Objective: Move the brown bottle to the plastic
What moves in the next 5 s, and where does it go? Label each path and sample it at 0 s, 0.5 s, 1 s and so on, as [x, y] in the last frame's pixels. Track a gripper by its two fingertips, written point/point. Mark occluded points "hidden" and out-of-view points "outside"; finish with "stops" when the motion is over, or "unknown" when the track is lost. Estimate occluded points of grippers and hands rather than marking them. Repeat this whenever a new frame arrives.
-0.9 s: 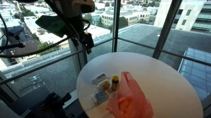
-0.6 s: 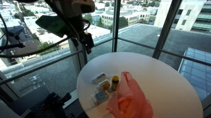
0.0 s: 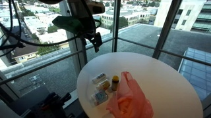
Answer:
brown bottle with yellow cap: [115, 83] [115, 83] [115, 83] [115, 83] [115, 83] [115, 83] [113, 77] [112, 71] [115, 69] [119, 76] [123, 87]
gripper: [96, 52]/[86, 46] [111, 57]/[101, 51] [116, 68]/[108, 61] [115, 76]/[109, 68] [117, 80]/[111, 72] [117, 81]/[113, 75] [117, 78]/[114, 74] [114, 68]/[111, 65] [117, 66]/[114, 62] [122, 72]/[118, 67] [126, 85]/[122, 78]

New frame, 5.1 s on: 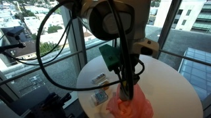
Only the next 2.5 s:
brown bottle with yellow cap: [125, 90] [129, 100] [127, 105] stops
gripper: [127, 88]/[124, 81] [132, 99]/[128, 91] [130, 106]/[126, 98] [133, 101]/[125, 87] [123, 76]/[113, 66] [105, 63]/[95, 56]

